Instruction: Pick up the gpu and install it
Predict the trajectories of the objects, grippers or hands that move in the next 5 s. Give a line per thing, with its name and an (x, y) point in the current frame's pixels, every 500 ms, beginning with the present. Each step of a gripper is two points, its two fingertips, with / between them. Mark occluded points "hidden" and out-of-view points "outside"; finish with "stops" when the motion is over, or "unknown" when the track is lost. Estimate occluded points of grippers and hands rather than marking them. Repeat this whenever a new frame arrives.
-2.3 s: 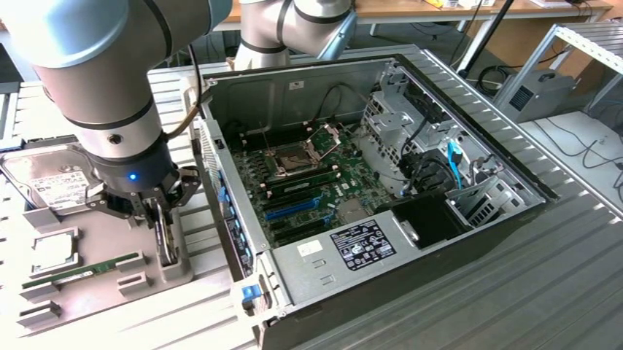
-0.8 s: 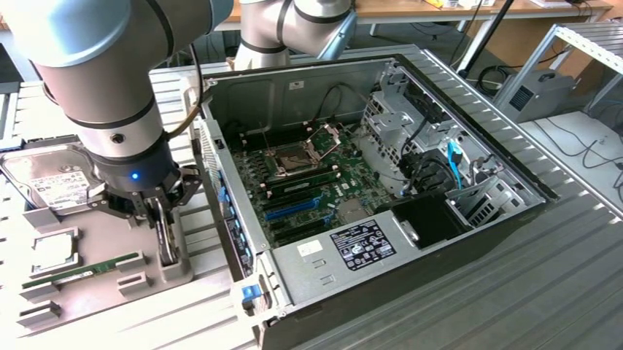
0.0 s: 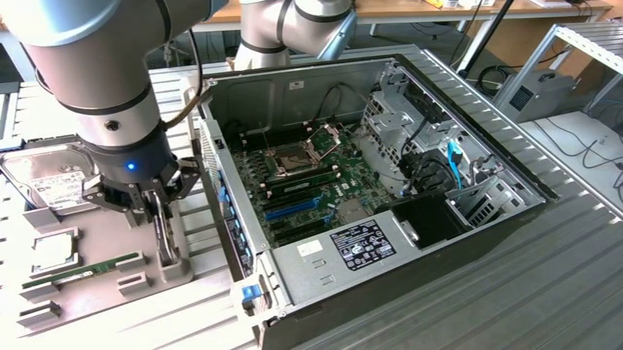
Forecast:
graphics card: (161, 222) (157, 213) (154, 204) (150, 195) (147, 187) (143, 173) (137, 159) (133, 148) (128, 135) (122, 121) (117, 107)
gripper: (168, 210)/(155, 213) (166, 205)/(153, 208) (164, 197)/(149, 200) (159, 185)/(144, 188) (155, 174)/(140, 178) (151, 162)/(134, 166) (146, 149)/(128, 152) (142, 138)/(124, 142) (137, 125)/(118, 129) (133, 112)/(112, 115) (129, 101)/(107, 104)

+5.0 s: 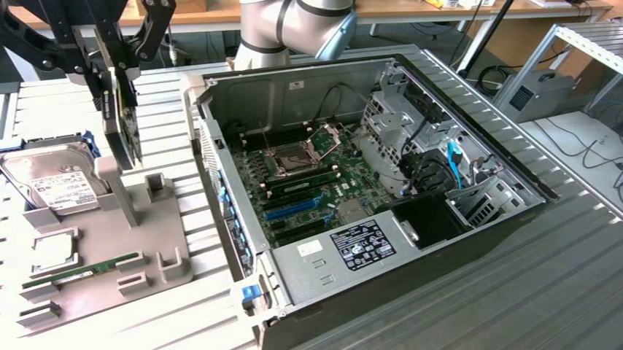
graphics card: (117, 107) (131, 105) (145, 103) (159, 100) (173, 98) (196, 94) (222, 89) (244, 85) (266, 80) (290, 76) (313, 72)
gripper: (129, 101)/(107, 104) (128, 100)/(107, 103) (132, 99)/(111, 102) (148, 97)/(128, 100) (172, 93)/(152, 96) (201, 89)/(183, 92) (224, 86)/(207, 88) (248, 82)/(231, 84) (268, 77)/(252, 79) (288, 73)/(273, 75) (313, 70)/(298, 71)

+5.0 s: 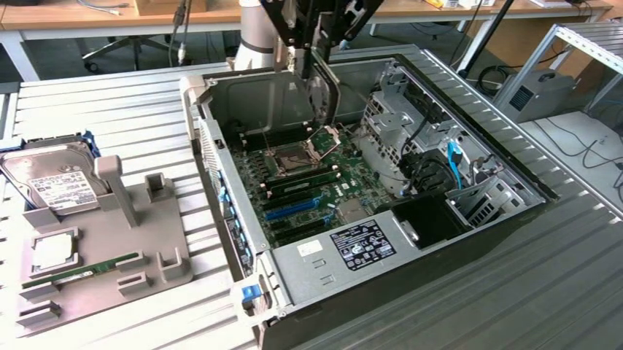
graphics card: (313, 72) (335, 69) (357, 66) (377, 63) (398, 60) stops
gripper: (313, 70)/(298, 71) (342, 66)/(328, 67) (361, 63)/(349, 65) (378, 61)/(366, 62) (405, 57)/(394, 58) (416, 55)/(405, 57) stops

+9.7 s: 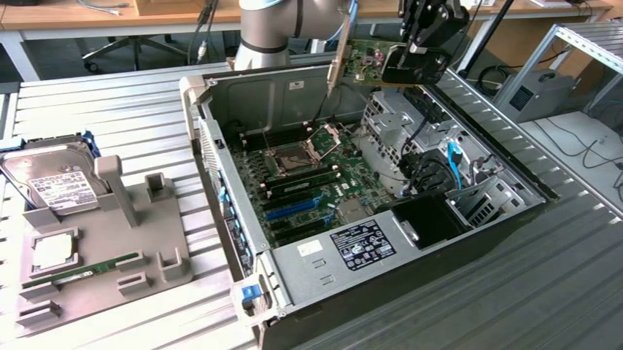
graphics card: (391, 63) (391, 64) (391, 64) (390, 65) (389, 65) (386, 65) (383, 65) (379, 65) (375, 65) (371, 66) (367, 66)
gripper: (403, 53)/(408, 60) (402, 53)/(408, 61) (401, 53)/(408, 61) (401, 53)/(408, 61) (400, 53)/(407, 61) (398, 53)/(405, 61) (395, 53)/(402, 61) (391, 53)/(398, 61) (387, 53)/(394, 61) (382, 54)/(389, 62) (378, 54)/(384, 62)

